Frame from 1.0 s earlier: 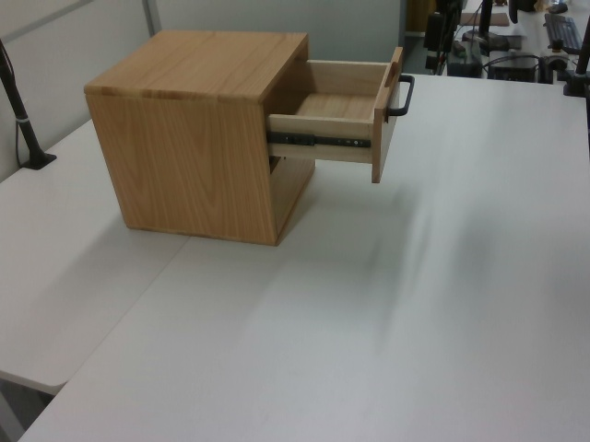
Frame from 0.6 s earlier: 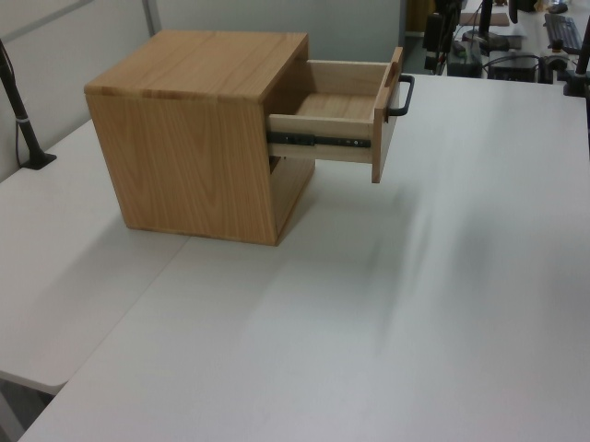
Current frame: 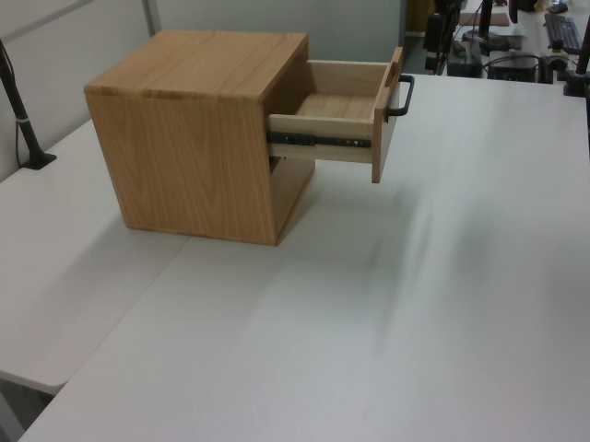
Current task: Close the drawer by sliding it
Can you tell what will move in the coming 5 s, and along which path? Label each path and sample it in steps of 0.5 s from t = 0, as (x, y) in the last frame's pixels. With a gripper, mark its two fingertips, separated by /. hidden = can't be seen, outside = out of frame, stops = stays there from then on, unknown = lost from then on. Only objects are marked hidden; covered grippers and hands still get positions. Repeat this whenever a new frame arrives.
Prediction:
wooden drawer with black handle: (336, 115) (336, 115) (334, 115) (330, 114) (304, 112) (263, 109) (235, 108) stops
gripper: (444, 53)/(431, 70) (447, 59)/(447, 77) (446, 87)/(445, 93) (415, 107)/(414, 108) (387, 107)/(385, 108) (342, 102)/(340, 103) (314, 97)/(312, 97) (313, 97)/(311, 97) (374, 89)/(372, 90) (428, 76)/(426, 77) (455, 51)/(449, 55)

